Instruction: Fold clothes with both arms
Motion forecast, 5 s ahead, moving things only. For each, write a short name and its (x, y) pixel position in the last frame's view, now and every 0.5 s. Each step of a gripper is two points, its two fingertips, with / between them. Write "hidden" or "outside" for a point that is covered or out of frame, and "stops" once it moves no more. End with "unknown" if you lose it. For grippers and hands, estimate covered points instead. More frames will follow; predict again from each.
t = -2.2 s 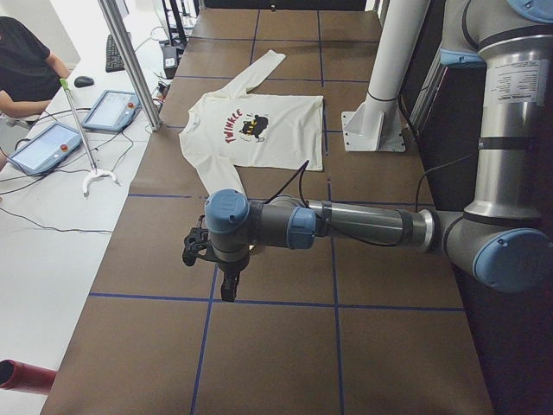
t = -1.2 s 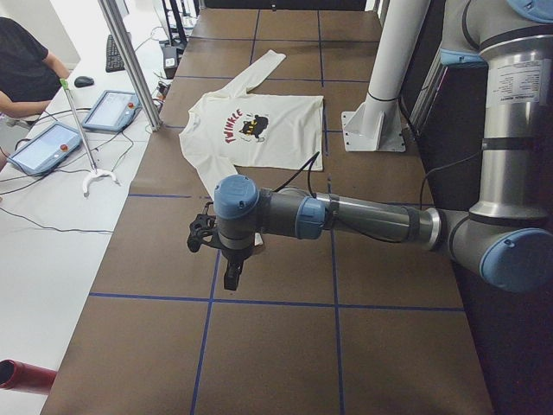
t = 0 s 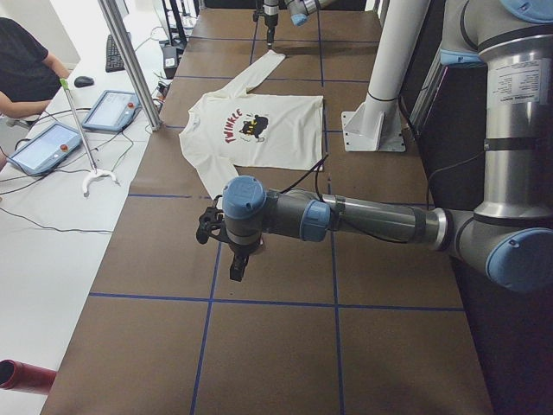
robot's left gripper: (240, 275)/(250, 245) (241, 276)/(250, 246) (242, 277)/(251, 247) (241, 275)/(251, 245) (238, 272)/(248, 242) (237, 270)/(248, 241) (239, 260)/(250, 232) (248, 254)/(253, 228) (243, 254)/(246, 232) (245, 258)/(247, 241) (247, 257)/(248, 244)
robot's right gripper: (270, 49)/(272, 43) (269, 53)/(271, 48) (268, 53)/(268, 53) (261, 56)/(261, 56) (242, 80)/(243, 80) (236, 129)/(236, 129) (235, 144)/(239, 142) (229, 115)/(239, 114) (235, 70)/(246, 70) (243, 62)/(253, 62) (244, 62)/(253, 62)

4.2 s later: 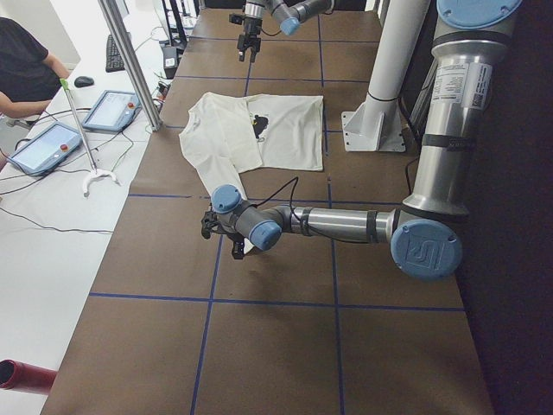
robot's left gripper: (242, 256)/(245, 234) (246, 258)/(247, 243) (248, 253)/(248, 248) (247, 226)/(247, 225) (251, 136)/(251, 136) (251, 86)/(251, 86) (251, 81)/(251, 80) (252, 84)/(250, 70) (264, 110)/(262, 94) (266, 121)/(264, 104) (266, 123)/(264, 106)
robot's right gripper: (241, 62)/(251, 63) (244, 62)/(253, 62) (244, 62)/(254, 62) (245, 59)/(255, 59) (248, 26)/(256, 27) (255, 4)/(261, 6) (258, 2)/(263, 5) (265, 24)/(271, 25) (284, 67)/(291, 64) (314, 93)/(320, 89) (321, 100)/(326, 95)

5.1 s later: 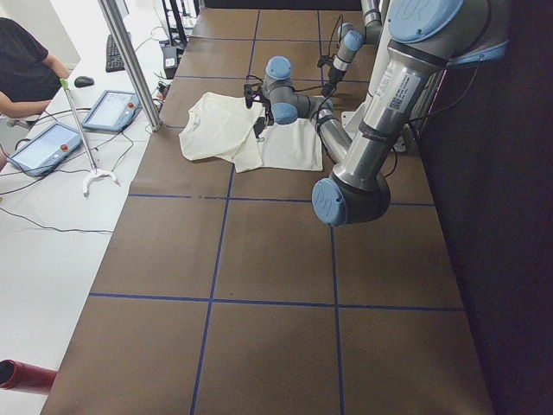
robot's left gripper: (266, 124)/(264, 107) (266, 125)/(264, 108) (269, 128)/(266, 112) (307, 151)/(301, 135) (328, 165)/(321, 153) (329, 167)/(323, 157) (327, 170)/(321, 161) (325, 171)/(321, 163) (323, 170)/(320, 165) (320, 160)/(320, 160) (333, 138)/(333, 138)
robot's right gripper: (321, 101)/(326, 95) (323, 100)/(323, 99) (321, 96)/(321, 96) (320, 92)/(320, 92) (320, 91)/(320, 91) (320, 91)/(320, 91) (321, 92)/(321, 92) (321, 92)/(321, 92) (321, 92)/(321, 92) (321, 92)/(321, 92) (328, 83)/(328, 83)

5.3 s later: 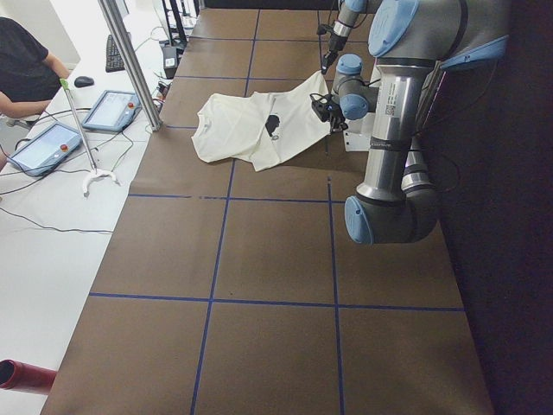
cream long-sleeved shirt: (260, 125) (248, 127) (239, 128) (234, 128) stops
robot's left gripper: (332, 133)/(332, 132) (282, 127)/(282, 127) (231, 143)/(231, 143) (208, 152)/(208, 152) (205, 157)/(205, 156) (202, 158)/(202, 158) (201, 161)/(199, 152) (207, 154)/(206, 145) (207, 145)/(206, 136) (199, 143)/(198, 133) (198, 142)/(197, 132)
robot's right gripper: (323, 74)/(323, 74) (288, 71)/(288, 71) (250, 80)/(250, 80) (228, 89)/(228, 89) (220, 90)/(220, 90) (218, 92)/(219, 91) (215, 92)/(220, 89) (238, 89)/(244, 85) (253, 92)/(260, 88) (257, 94)/(264, 90) (261, 95)/(268, 91)

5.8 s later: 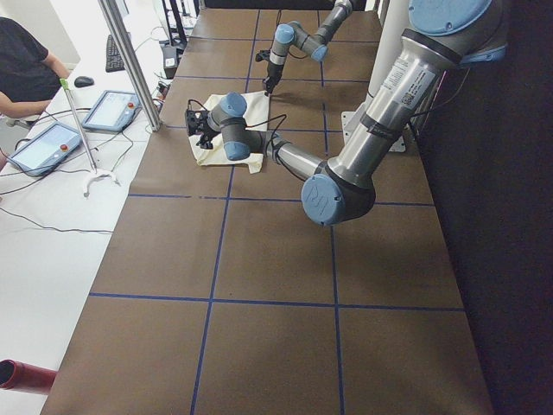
cream long-sleeved shirt: (231, 130) (258, 121) (286, 113) (306, 106) (306, 106) (306, 106) (299, 109) (285, 115) (271, 120) (264, 123) (257, 125)
robot's left gripper: (198, 145)/(197, 136) (198, 149)/(197, 139) (218, 134)/(217, 125) (256, 125)/(250, 111) (290, 140)/(282, 126) (300, 146)/(293, 136) (291, 140)/(291, 139) (270, 138)/(270, 137) (213, 138)/(213, 137) (214, 128)/(212, 116) (224, 127)/(221, 113)
robot's right gripper: (266, 95)/(269, 93) (281, 90)/(281, 90) (341, 85)/(341, 84) (347, 85)/(348, 81) (300, 74)/(307, 70) (289, 70)/(297, 67) (288, 70)/(297, 66) (288, 70)/(297, 66) (286, 70)/(295, 67) (284, 79)/(292, 76) (295, 95)/(302, 90)

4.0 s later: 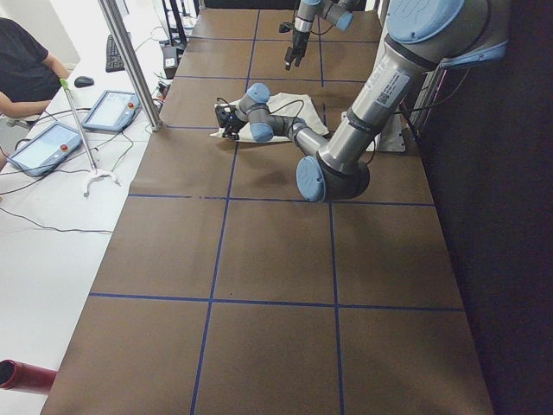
cream long-sleeved shirt: (271, 120) (264, 123) (257, 125) (257, 125) (257, 125) (258, 125) (258, 124) (260, 123) (264, 122) stops
robot's left gripper: (215, 138)/(215, 137) (212, 128)/(210, 117) (224, 127)/(221, 113) (225, 130)/(222, 116) (226, 131)/(223, 117) (227, 131)/(223, 117) (227, 130)/(223, 116) (258, 128)/(253, 114) (309, 139)/(302, 127) (326, 146)/(319, 135) (324, 145)/(318, 135)
robot's right gripper: (287, 70)/(295, 67) (284, 78)/(292, 75) (295, 94)/(301, 89) (298, 103)/(304, 97) (298, 105)/(303, 99) (299, 107)/(302, 103) (299, 105)/(300, 104) (306, 97)/(307, 97) (311, 96)/(312, 95) stops

